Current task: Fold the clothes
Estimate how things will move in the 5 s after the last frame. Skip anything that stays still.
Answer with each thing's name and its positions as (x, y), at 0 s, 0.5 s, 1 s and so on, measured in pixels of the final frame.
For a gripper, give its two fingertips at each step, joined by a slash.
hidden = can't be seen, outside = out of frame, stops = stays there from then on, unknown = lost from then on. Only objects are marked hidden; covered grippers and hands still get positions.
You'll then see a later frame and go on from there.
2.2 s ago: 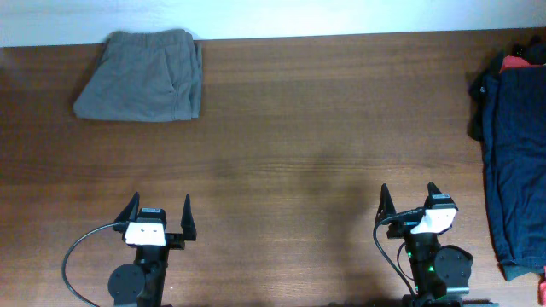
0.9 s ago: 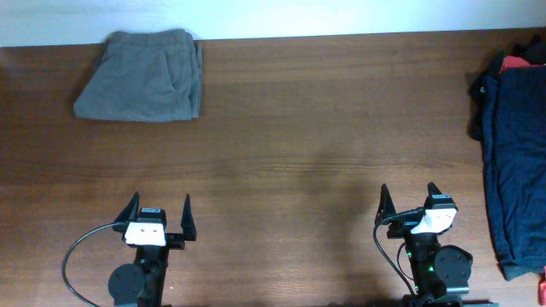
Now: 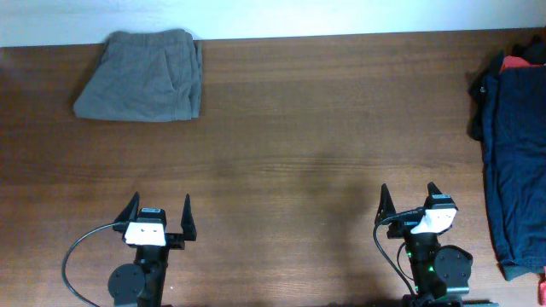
robot's right gripper: (384, 186)/(428, 184) (384, 185)/(428, 183) (352, 203)/(384, 184) (373, 190)/(417, 164) (431, 85)/(485, 90) (479, 75)/(526, 87) (482, 90)/(526, 90) (478, 105)/(518, 102) (483, 107)/(517, 104) (499, 109)/(515, 109) (496, 109)/(519, 110)

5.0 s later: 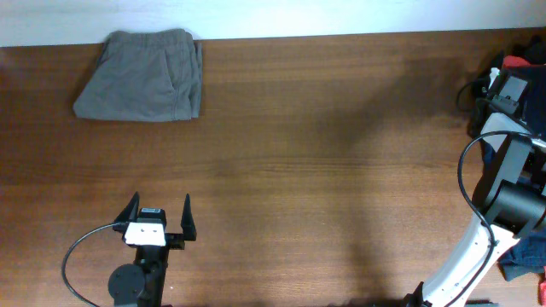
navy blue shorts: (519, 165) (519, 165) (519, 165) (519, 165) (519, 165) (519, 165) (509, 155) (439, 146) (346, 152) (302, 197) (276, 208)
robot's right gripper: (496, 109)/(519, 110) (492, 109)/(515, 112) (476, 96)/(500, 97) (492, 101)/(518, 103) (497, 103)/(512, 104) (505, 105)/(505, 105) (531, 75)/(531, 75) (388, 59)/(389, 59) (273, 108)/(273, 108) (212, 172)/(214, 171) (206, 174)/(232, 164)

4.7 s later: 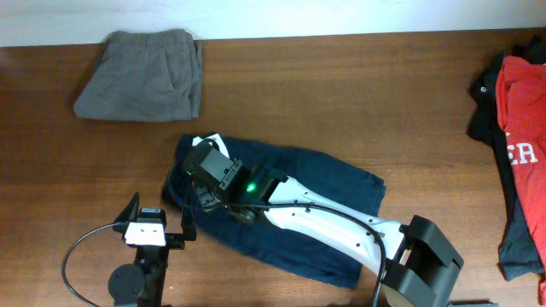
navy blue shorts: (276, 209) (276, 208) (276, 208) (276, 208) (276, 208) (276, 208) (276, 208) (276, 208) (280, 196) (285, 187) (293, 183)
robot's right gripper: (196, 185)/(219, 174) (245, 153)/(272, 147) (354, 165)/(388, 170) (372, 168)/(413, 175) (358, 179)/(395, 186) (356, 183)/(392, 189) (355, 187)/(391, 193) (364, 186)/(382, 190) (371, 173)/(371, 173) (376, 137)/(377, 137) (392, 137)/(392, 137)

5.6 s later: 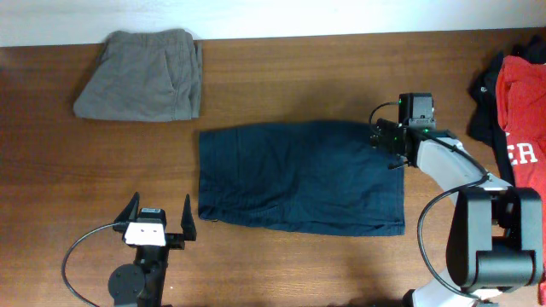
robot's left gripper: (140, 194)/(187, 196) (140, 194)/(187, 196) (140, 194)/(187, 196) (140, 194)/(187, 196) (154, 192)/(198, 199) (183, 190)/(222, 212) (184, 168)/(220, 182) (187, 180)/(220, 178) (190, 179)/(221, 175) (189, 181)/(220, 175) (193, 183)/(223, 176)
robot's right gripper: (379, 136)/(415, 149) (397, 111)/(440, 126) (420, 142)/(469, 164) (403, 185)/(449, 207) (409, 207)/(452, 233) (401, 202)/(443, 227) (382, 205)/(423, 229) (377, 210)/(417, 233) stops

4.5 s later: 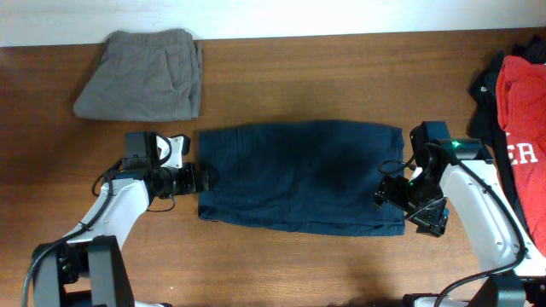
navy blue shorts: (304, 177) (304, 177) (304, 177) (306, 177) (313, 177) (304, 178) (265, 173) (238, 173) (247, 176) (264, 181) (278, 186)
robot's left gripper: (189, 181)/(220, 175) (193, 183)/(223, 176) (196, 180)/(224, 173) (213, 177)/(240, 172) (225, 181)/(225, 181) (211, 176)/(211, 176) (176, 152)/(177, 152) (160, 141)/(161, 141) (180, 139)/(180, 139) (225, 143)/(225, 144) (243, 150)/(243, 150)
robot's right gripper: (376, 209)/(416, 231) (376, 208)/(416, 230) (376, 208)/(416, 229) (376, 207)/(416, 228) (376, 207)/(416, 228) (376, 208)/(416, 228) (376, 207)/(416, 227) (371, 206)/(409, 225) (363, 207)/(399, 227) (362, 202)/(398, 221) (357, 205)/(392, 223)

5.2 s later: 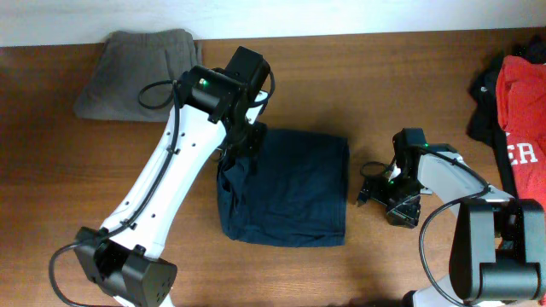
navy blue shorts: (283, 188) (286, 188) (262, 185) (238, 181) (231, 180) (253, 187) (260, 190) (243, 188) (222, 184) (231, 187) (243, 191)
robot's left gripper: (243, 150)/(244, 150) (246, 146)/(246, 146) (216, 147)/(217, 147) (168, 141)/(168, 141) (180, 135)/(180, 135) (214, 137)/(214, 137) (197, 141)/(197, 141) (168, 145)/(169, 145) (148, 143)/(148, 143) (188, 143)/(189, 143) (215, 160)/(215, 160)
robot's right gripper: (359, 206)/(391, 224) (362, 207)/(392, 223) (370, 204)/(402, 219) (371, 204)/(403, 220) (371, 205)/(403, 220) (373, 205)/(406, 220) (375, 201)/(402, 212) (344, 201)/(371, 207) stops

